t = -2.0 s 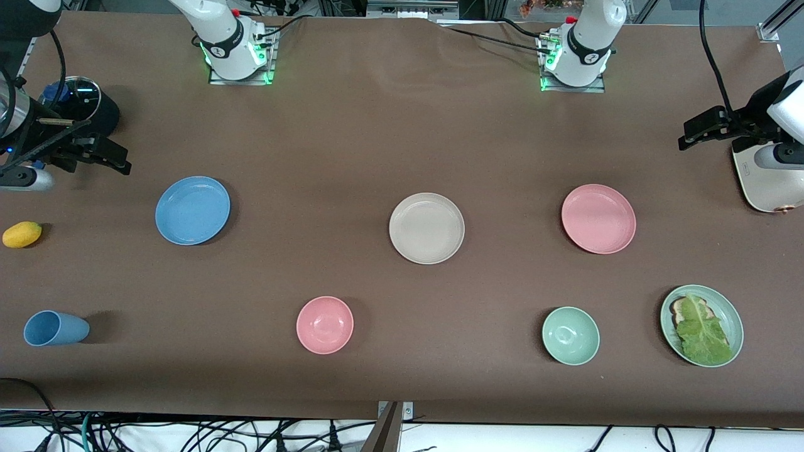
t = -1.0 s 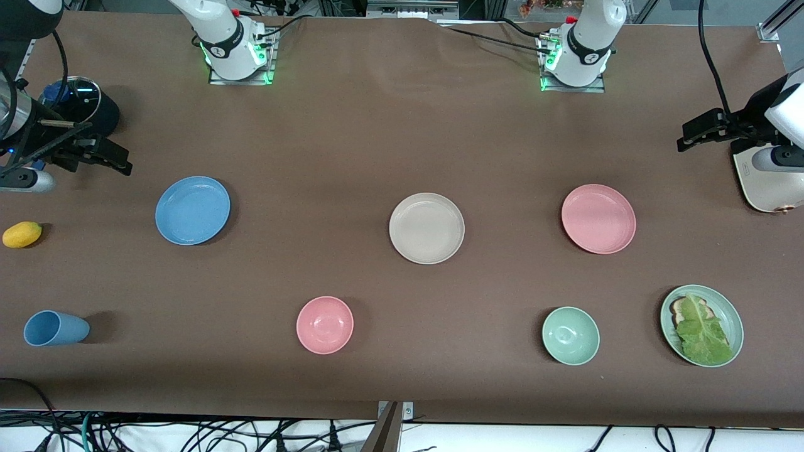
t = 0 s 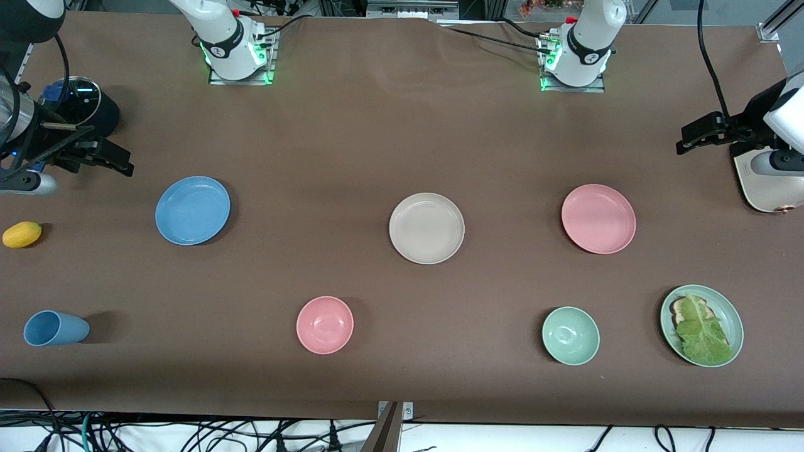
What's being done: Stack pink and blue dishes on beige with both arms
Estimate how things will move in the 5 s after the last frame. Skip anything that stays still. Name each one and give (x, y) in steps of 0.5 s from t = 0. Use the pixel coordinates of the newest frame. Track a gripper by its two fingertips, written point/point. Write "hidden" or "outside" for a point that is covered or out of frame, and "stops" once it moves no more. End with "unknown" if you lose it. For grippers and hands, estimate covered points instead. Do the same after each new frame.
pink plate: (598, 218) (598, 218) (598, 218) (598, 218) (598, 218) (598, 218) (598, 218) (598, 218) (598, 218) (580, 222) (557, 226)
robot's left gripper: (679, 149)/(729, 151) (671, 170)/(719, 171) (634, 205)/(676, 207) (631, 225)/(670, 225) (639, 229)/(672, 232) (628, 215)/(658, 221) (625, 211)/(652, 220) (620, 215)/(645, 225) (618, 220)/(633, 225) (623, 223)/(625, 224) (613, 229)/(615, 230)
robot's right gripper: (81, 171)/(130, 174) (81, 172)/(130, 174) (83, 172)/(131, 175) (83, 176)/(131, 178) (92, 199)/(135, 197) (95, 217)/(136, 213) (111, 233)/(148, 229) (122, 238)/(157, 235) (135, 232)/(167, 229) (143, 225)/(172, 224) (145, 222)/(171, 221)

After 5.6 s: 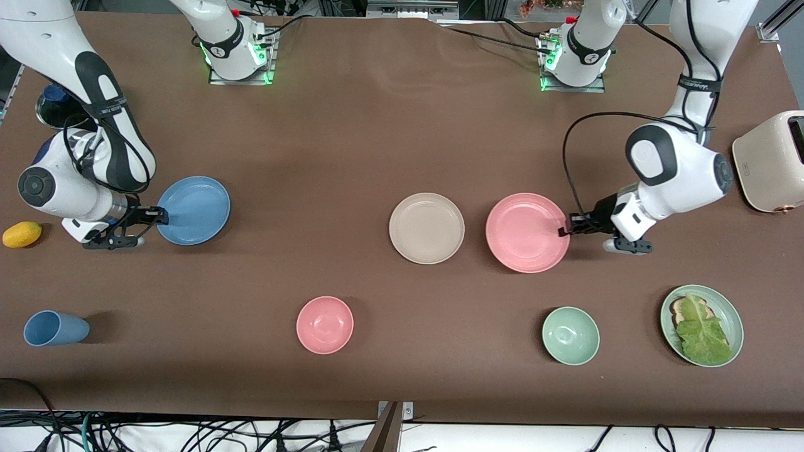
pink plate: (528, 232) (489, 233) (450, 233) (430, 229) (425, 225) (427, 223) (427, 226) stops
blue plate: (192, 210) (193, 217) (195, 224) (193, 232) (190, 237) (195, 241) (219, 241) (269, 234) (339, 219) (410, 205) (423, 214)
robot's left gripper: (558, 234)/(560, 234) (515, 230)/(517, 229) (482, 225)/(484, 225) (455, 219)/(457, 218) (454, 218)/(456, 217) (457, 213)/(459, 213) (455, 219)/(473, 216) (490, 223)/(523, 219) (554, 225)/(594, 225) (612, 225)/(654, 227) (651, 200)/(698, 201)
robot's right gripper: (151, 222)/(167, 222) (157, 223)/(162, 222) (159, 225)/(161, 225) (157, 232)/(158, 232) (148, 239)/(149, 239) (150, 243)/(151, 243) (169, 241)/(170, 241) (218, 230)/(220, 231) (301, 204)/(302, 204) (374, 186)/(376, 187) (389, 198)/(391, 199)

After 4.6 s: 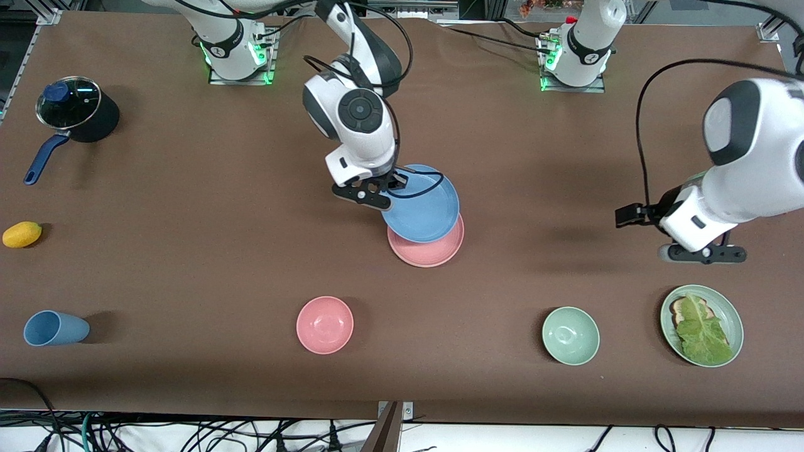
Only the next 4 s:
blue plate: (420, 203) (423, 216) (426, 226) stops
robot's left gripper: (618, 223)/(660, 224) (661, 195)/(708, 195) (665, 157)/(712, 158) (679, 155)/(729, 156) (670, 152)/(720, 156) (661, 148)/(712, 154) (667, 147)/(717, 152) stops
robot's right gripper: (380, 187)/(382, 188) (390, 200)/(392, 201) (390, 210)/(393, 211) (370, 214)/(394, 221) (307, 206)/(347, 216) (206, 189)/(252, 193) (122, 176)/(168, 178) (97, 172)/(145, 174) (94, 173)/(142, 175)

